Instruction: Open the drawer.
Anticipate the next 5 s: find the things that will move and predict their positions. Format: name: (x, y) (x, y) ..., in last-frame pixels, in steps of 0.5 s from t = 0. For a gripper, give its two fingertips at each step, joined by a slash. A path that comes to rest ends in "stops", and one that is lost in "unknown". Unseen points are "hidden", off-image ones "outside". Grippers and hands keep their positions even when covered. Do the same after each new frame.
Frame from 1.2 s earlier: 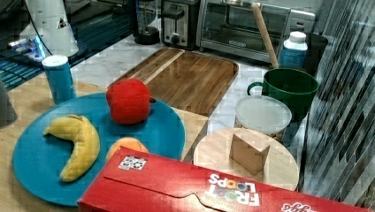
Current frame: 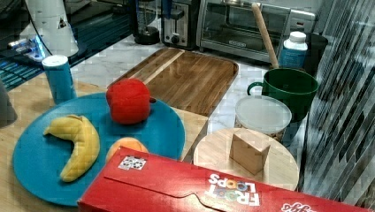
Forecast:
black robot gripper: (141, 23)/(167, 18) (136, 43)/(163, 34) (131, 63)/(160, 50) (128, 79)/(157, 65) (128, 82)/(154, 75) (129, 86)/(155, 81) (130, 88)/(156, 84) (129, 94)/(157, 91) (127, 100)/(155, 97) (128, 99)/(160, 97) (129, 97)/(165, 96)

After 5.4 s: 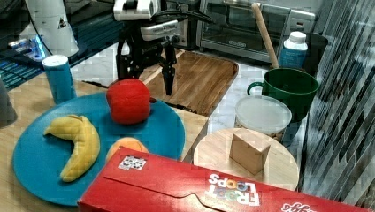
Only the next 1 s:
wooden drawer: (120, 125) (137, 102) (148, 88)
black robot gripper: (131, 97)/(169, 95) (160, 79)/(187, 77) (177, 69)/(198, 66)

